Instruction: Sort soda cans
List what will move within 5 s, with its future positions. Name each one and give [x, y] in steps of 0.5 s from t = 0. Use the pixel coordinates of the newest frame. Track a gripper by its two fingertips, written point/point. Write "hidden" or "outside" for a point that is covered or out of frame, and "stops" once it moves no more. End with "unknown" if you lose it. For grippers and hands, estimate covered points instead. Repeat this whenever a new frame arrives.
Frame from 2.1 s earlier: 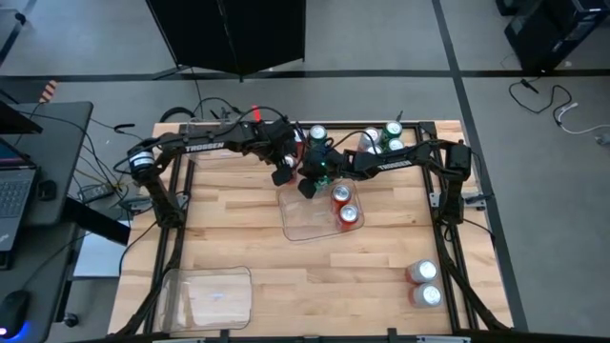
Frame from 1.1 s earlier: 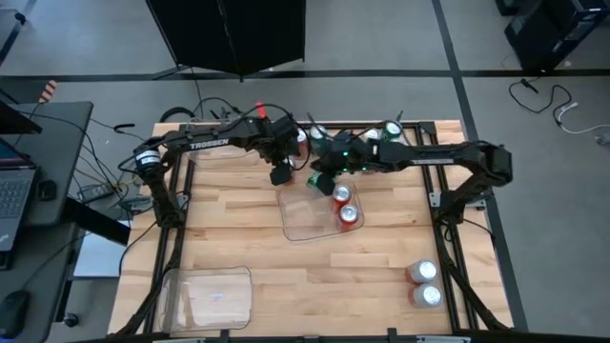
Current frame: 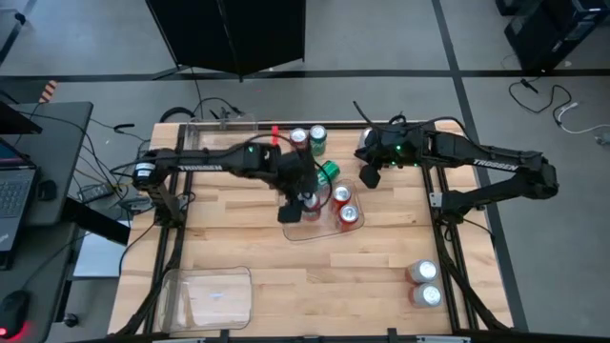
red soda can: [310, 207] [321, 218] [326, 221] stops
robot's left gripper: [310, 191]/[308, 206] [321, 205]/[319, 221] [327, 209]/[324, 224] [326, 209]/[324, 229] [324, 199]/[322, 221] [300, 173]/[300, 178] [282, 133]/[282, 133] [284, 135]/[286, 140] [292, 126]/[299, 140] stops
robot's right gripper: [354, 156]/[355, 155] [351, 157]/[352, 156] [350, 157]/[351, 155] [350, 157]/[351, 155] [350, 157]/[351, 154] [344, 159]/[344, 158] [339, 169]/[339, 169] stops

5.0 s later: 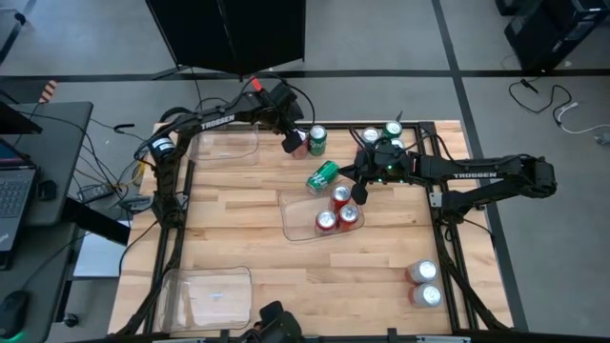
red soda can: [299, 144] [301, 143] [306, 139] [306, 139] [307, 139] [307, 139] [307, 139] [306, 138] [304, 137] [310, 168] [315, 191]
robot's left gripper: [293, 129]/[300, 141] [297, 129]/[303, 142] [298, 131]/[301, 138] [297, 133]/[298, 134] [295, 120]/[295, 121] [283, 117]/[283, 117] [273, 127]/[273, 128] stops
robot's right gripper: [338, 173]/[338, 172] [338, 173]/[339, 172] [338, 173]/[338, 172] [337, 172]/[338, 171] [325, 150]/[326, 148] [307, 139]/[313, 129] [298, 139]/[307, 122] [301, 141]/[307, 128] [298, 139]/[303, 126] [306, 170]/[312, 154] [309, 196]/[315, 180]

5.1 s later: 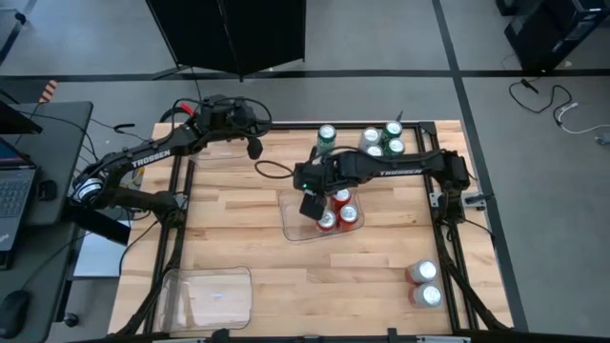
red soda can: [315, 195] [318, 197] [321, 199] [321, 199] [321, 199] [321, 199] [321, 199] [321, 199] [321, 199] [306, 202] [302, 209]
robot's left gripper: [273, 125]/[273, 125] [273, 125]/[273, 125] [273, 126]/[273, 126] [273, 126]/[273, 126] [271, 127]/[271, 127] [267, 125]/[267, 126] [265, 131]/[265, 131] [266, 139]/[266, 140] stops
robot's right gripper: [308, 198]/[314, 182] [311, 201]/[317, 186] [310, 204]/[318, 185] [321, 177]/[326, 157] [326, 158]/[326, 156] [330, 171]/[329, 167] [335, 160]/[335, 160] [328, 170]/[327, 164] [322, 187]/[317, 173] [315, 172]/[316, 159] [317, 175]/[316, 162]

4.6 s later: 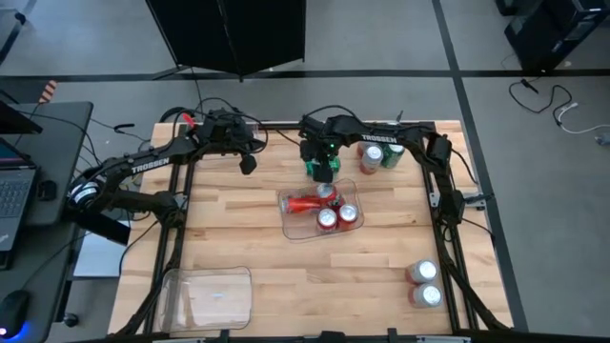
red soda can: [327, 222] [327, 222] [327, 222] [327, 222] [327, 222] [327, 222] [327, 222] [328, 222] [333, 221] [337, 221] [343, 220]
red soda can: [302, 204] [302, 211] [302, 211] [302, 211] [302, 211] [302, 211] [302, 211] [303, 210] [310, 208] [316, 205] [323, 203]
red soda can: [331, 198] [329, 198] [329, 198] [329, 198] [329, 198] [329, 198] [330, 198] [334, 197] [342, 198] [349, 198] [357, 199]
red soda can: [347, 218] [347, 218] [347, 218] [347, 218] [347, 218] [347, 218] [347, 218] [347, 217] [352, 218] [358, 219] [364, 221]
clear plastic tray: [320, 211] [320, 211] [320, 211] [320, 211] [320, 211] [320, 211] [320, 211] [321, 210] [327, 209] [334, 207] [340, 206]
robot's right gripper: [316, 173]/[316, 160] [317, 177]/[316, 163] [313, 174]/[312, 166] [310, 161]/[310, 159] [320, 191]/[320, 191] [332, 185]/[332, 185] [321, 186]/[321, 186] [324, 194]/[324, 194] [347, 192]/[347, 192] stops

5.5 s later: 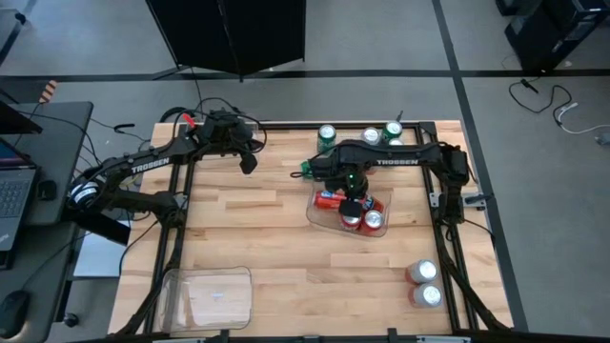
red soda can: [350, 220] [350, 220] [350, 220] [350, 220] [345, 220] [343, 220] [340, 220] [337, 220] [331, 219] stops
red soda can: [331, 201] [331, 200] [331, 200] [331, 201] [327, 201] [324, 201] [321, 201] [318, 201] [312, 201] stops
red soda can: [367, 203] [366, 202] [365, 201] [365, 198] [361, 199] [358, 198] [355, 198] [353, 198] [355, 200] stops
red soda can: [371, 223] [371, 223] [371, 223] [371, 223] [366, 223] [363, 223] [361, 222] [357, 222] [352, 222] stops
clear plastic tray: [349, 207] [349, 207] [349, 207] [349, 207] [344, 207] [341, 206] [339, 206] [335, 206] [330, 206] stops
robot's left gripper: [264, 144]/[264, 144] [270, 147]/[270, 147] [304, 173]/[304, 173] [347, 187]/[347, 187] [353, 191]/[353, 191] [351, 186]/[351, 186] [351, 192]/[351, 192] [358, 198]/[358, 198] [362, 199]/[362, 199] [348, 194]/[348, 194] [300, 192]/[300, 192]
robot's right gripper: [359, 198]/[359, 198] [372, 192]/[372, 192] [394, 202]/[394, 202] [389, 209]/[389, 209] [384, 207]/[384, 207] [381, 207]/[381, 207] [378, 207]/[378, 207] [374, 206]/[374, 206] stops

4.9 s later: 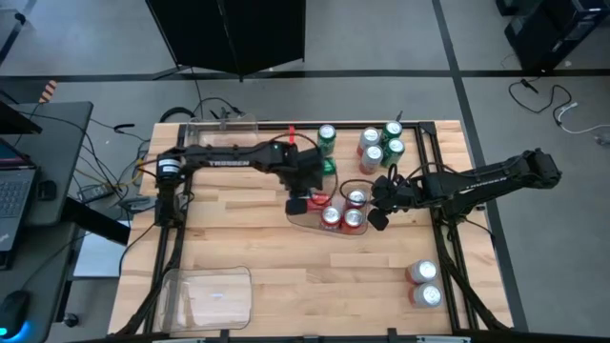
red soda can: [312, 201] [316, 201] [320, 202] [324, 202] [326, 199] [329, 196] stops
robot's left gripper: [305, 194]/[305, 194] [304, 195]/[304, 195] [318, 194]/[318, 194] [301, 202]/[301, 202] [308, 201]/[308, 201] [313, 195]/[313, 195] [326, 192]/[326, 192] [338, 191]/[338, 191] [344, 193]/[344, 193] [346, 183]/[346, 183] [332, 171]/[332, 171]
robot's right gripper: [371, 203]/[371, 203] [370, 203]/[370, 203] [370, 203]/[370, 203] [369, 203]/[369, 203] [369, 203]/[369, 203] [370, 204]/[370, 204] [369, 205]/[369, 205] [368, 205]/[368, 205] [367, 205]/[367, 205] [368, 203]/[369, 201] [362, 195]/[365, 188]

